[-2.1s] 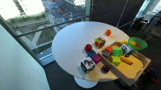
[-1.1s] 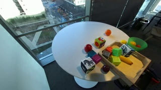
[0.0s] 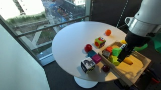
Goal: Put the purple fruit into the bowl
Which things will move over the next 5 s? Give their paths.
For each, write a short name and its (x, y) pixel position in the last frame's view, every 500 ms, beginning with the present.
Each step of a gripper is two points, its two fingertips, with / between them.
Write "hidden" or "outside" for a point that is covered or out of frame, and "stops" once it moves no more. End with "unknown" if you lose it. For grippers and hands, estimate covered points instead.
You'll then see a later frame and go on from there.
gripper: (127, 53)/(119, 61) (126, 54)/(118, 62) (123, 56)/(116, 64) (116, 59)/(110, 67) (113, 57)/(109, 67) (109, 58)/(108, 69) (107, 59)/(108, 70) (105, 61)/(106, 72) (103, 62)/(104, 73) stops

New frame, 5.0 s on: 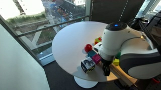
dark purple plum: (106, 68) (106, 68) (106, 68) (106, 68) (106, 65) (106, 62) (111, 57) (117, 52) (124, 46) (131, 43) (137, 40)
gripper: (103, 62)/(105, 73) (104, 62)/(105, 73) (104, 64)/(105, 71) (104, 64)/(105, 71) (103, 61)/(103, 68) (104, 58)/(103, 64) (109, 53)/(107, 59) (117, 48)/(113, 53) (125, 43)/(120, 46) (133, 40)/(126, 42) (140, 39)/(133, 39)

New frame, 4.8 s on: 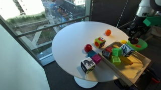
dark purple plum: (134, 41) (140, 39) (141, 39) (141, 40) (139, 42) (138, 44) (135, 47) stops
gripper: (137, 39)/(130, 40) (143, 38)/(136, 38) (145, 38)/(138, 38) (144, 40)/(137, 39) (143, 41)/(136, 41) (141, 43)/(134, 43) (143, 42)/(132, 43) (142, 43)/(131, 45) (142, 40)/(133, 44) (147, 38)/(138, 44) (153, 34)/(144, 41)

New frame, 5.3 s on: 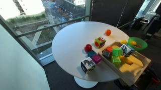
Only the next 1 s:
gripper: (156, 32)/(148, 39) outside/(154, 37) outside/(157, 37)

